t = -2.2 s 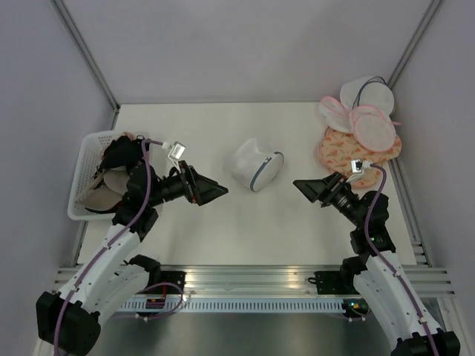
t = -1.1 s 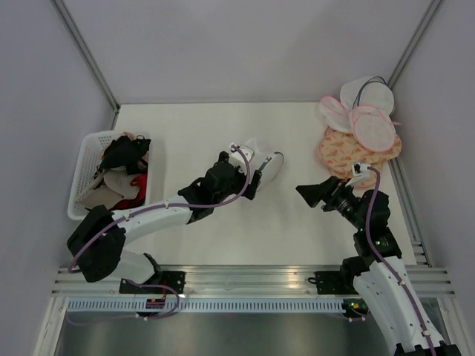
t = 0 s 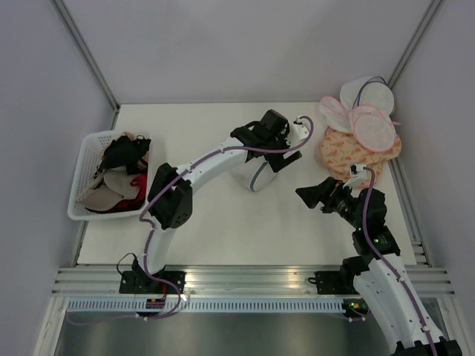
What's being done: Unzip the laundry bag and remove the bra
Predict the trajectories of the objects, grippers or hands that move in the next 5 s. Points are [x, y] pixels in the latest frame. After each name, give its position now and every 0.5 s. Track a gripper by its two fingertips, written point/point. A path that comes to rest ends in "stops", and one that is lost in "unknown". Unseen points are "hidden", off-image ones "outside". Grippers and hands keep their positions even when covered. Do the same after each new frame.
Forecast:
white mesh laundry bag with blue zipper: [256, 165] [257, 161] [249, 171] [237, 188] [246, 189] [251, 190] [250, 192] [249, 191] [254, 198] [262, 207] [265, 207]
robot's left gripper: [274, 146]/[285, 166] [273, 167]/[273, 167] [261, 153]/[261, 153] [231, 174]/[231, 174] [244, 171]/[244, 171] [253, 177]/[253, 177] [251, 184]/[251, 184] [235, 182]/[236, 178] [226, 191]/[239, 190] [234, 213]/[249, 213] [257, 215]/[257, 215]
robot's right gripper: [297, 189]/[312, 191] [297, 189]/[312, 191] [297, 192]/[313, 195] [289, 196]/[292, 203] [281, 201]/[281, 212] [265, 198]/[266, 207] [261, 209]/[261, 209] [258, 192]/[258, 192] [279, 208]/[279, 208] [285, 208]/[285, 208] [286, 205]/[286, 205]

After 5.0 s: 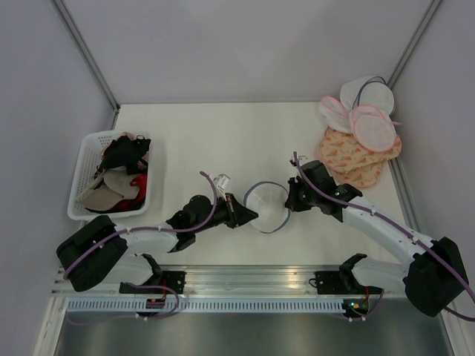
white mesh laundry bag with blue zipper: [265, 207] [250, 199] [243, 196] [245, 197] [245, 199] [245, 198] [254, 192] [254, 190] [245, 193] [247, 196] [247, 202]
robot's left gripper: [258, 214]/[258, 214] [242, 196]/[242, 196] [241, 191]/[241, 191] [243, 190]/[243, 190] [242, 192]/[242, 192] [238, 195]/[238, 195] [248, 192]/[248, 192] [231, 185]/[245, 183] [238, 217]/[249, 210] [236, 219]/[245, 207] [243, 205]/[247, 200]
robot's right gripper: [287, 205]/[287, 205] [281, 195]/[303, 191] [259, 217]/[274, 211] [255, 211]/[264, 207] [260, 209]/[264, 207] [268, 212]/[268, 212] [286, 205]/[286, 205] [287, 204]/[287, 204] [257, 212]/[257, 212] [256, 215]/[256, 215] [249, 230]/[249, 230]

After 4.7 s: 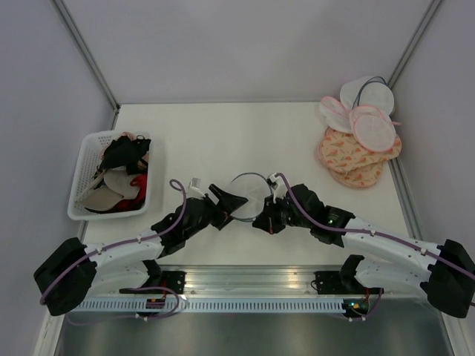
white mesh laundry bag with blue zipper: [248, 198] [246, 205] [245, 204] [266, 182] [265, 187] [264, 192] [263, 196] [263, 193] [262, 192] [262, 197] [259, 197]
robot's left gripper: [237, 212]/[246, 199] [241, 199]/[241, 199] [235, 198]/[235, 198] [251, 169]/[257, 166] [232, 199]/[243, 191] [248, 210]/[255, 204] [251, 201]/[251, 201] [250, 186]/[250, 186] [230, 190]/[244, 182] [244, 204]/[256, 197] [253, 199]/[253, 199]
robot's right gripper: [253, 224]/[253, 224] [252, 228]/[252, 228] [274, 213]/[274, 213] [283, 202]/[283, 202] [262, 215]/[262, 215] [252, 216]/[252, 216] [266, 222]/[266, 222] [291, 206]/[291, 206] [271, 210]/[271, 210] [251, 219]/[251, 219] [251, 217]/[251, 217]

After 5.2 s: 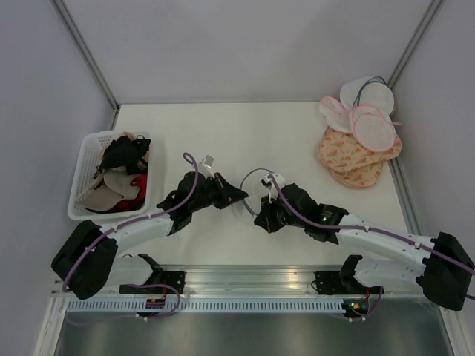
white mesh laundry bag with blue zipper: [258, 197] [255, 198] [258, 200] [262, 200] [261, 199] [259, 205] [266, 214] [273, 218] [274, 219] [275, 220] [279, 218]
red bra: hidden hidden hidden hidden [264, 197] [266, 203] [264, 207] [260, 206] [260, 207] [260, 208] [268, 202]
robot's left gripper: [246, 194]/[246, 194] [239, 196]/[244, 193] [227, 195]/[239, 187] [236, 206]/[244, 202] [242, 197]/[242, 197] [238, 201]/[238, 201] [236, 202]/[236, 202] [232, 211]/[232, 211] [233, 211]/[233, 211] [233, 214]/[233, 214] [230, 216]/[236, 212]
robot's right gripper: [255, 221]/[255, 221] [277, 220]/[277, 220] [284, 222]/[284, 222] [286, 222]/[286, 222] [285, 217]/[307, 216] [269, 201]/[294, 198] [267, 203]/[293, 201] [271, 216]/[294, 214] [258, 214]/[277, 211] [262, 211]/[271, 210] [272, 203]/[272, 203]

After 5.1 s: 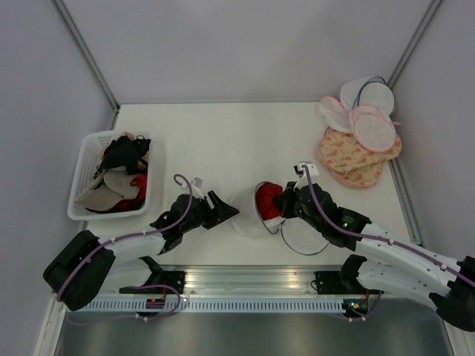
white mesh laundry bag with blue zipper: [280, 218] [295, 226] [300, 231] stops
red bra: [269, 201] [279, 193] [280, 189] [269, 202] [264, 214] [254, 221] [242, 225] [227, 203] [184, 162] [124, 153] [113, 174]
robot's left gripper: [227, 216]/[238, 211] [224, 204]/[236, 197] [239, 193]/[245, 187] [256, 186]/[255, 180] [257, 179]/[250, 176] [256, 186]/[245, 191] [258, 209]/[240, 221] [247, 203]/[247, 203] [190, 146]/[190, 146] [101, 109]/[101, 109] [105, 141]/[105, 141]
robot's right gripper: [275, 199]/[275, 199] [289, 189]/[289, 189] [285, 190]/[285, 190] [276, 202]/[276, 202] [275, 220]/[275, 220] [267, 213]/[267, 213] [254, 209]/[254, 209] [250, 199]/[251, 192] [259, 195]/[275, 172] [258, 205]/[274, 185] [257, 213]/[273, 196]

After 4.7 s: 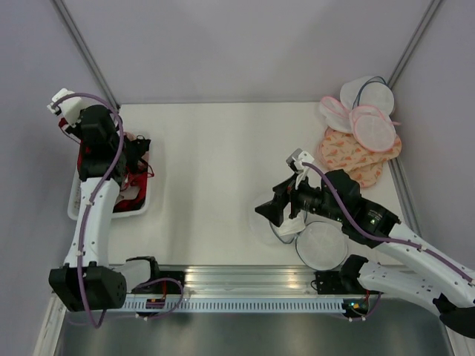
white mesh laundry bag with blue zipper: [298, 231] [298, 231] [298, 231] [298, 231] [298, 231] [296, 228] [291, 222] [288, 217] [284, 212] [278, 209] [271, 203]
red bra: [104, 157] [116, 177] [118, 179] [115, 175] stops
black bra: [124, 154] [135, 157] [137, 160] stops
robot's left gripper: [85, 122]/[85, 122] [118, 153]/[118, 153] [110, 162]/[123, 142] [177, 137]/[196, 127] [272, 203]/[290, 219] [291, 221]/[308, 241] [283, 214]/[296, 226] [281, 211]/[284, 214] [278, 211]/[279, 212] [267, 196]/[284, 205] [260, 195]/[266, 197]
robot's right gripper: [256, 208]/[272, 189] [260, 215]/[276, 197] [263, 214]/[280, 198] [286, 190]/[311, 187] [341, 187]/[364, 203] [343, 189]/[365, 207] [343, 189]/[365, 205] [343, 189]/[366, 205] [344, 189]/[366, 205] [340, 188]/[363, 203] [339, 188]/[362, 203]

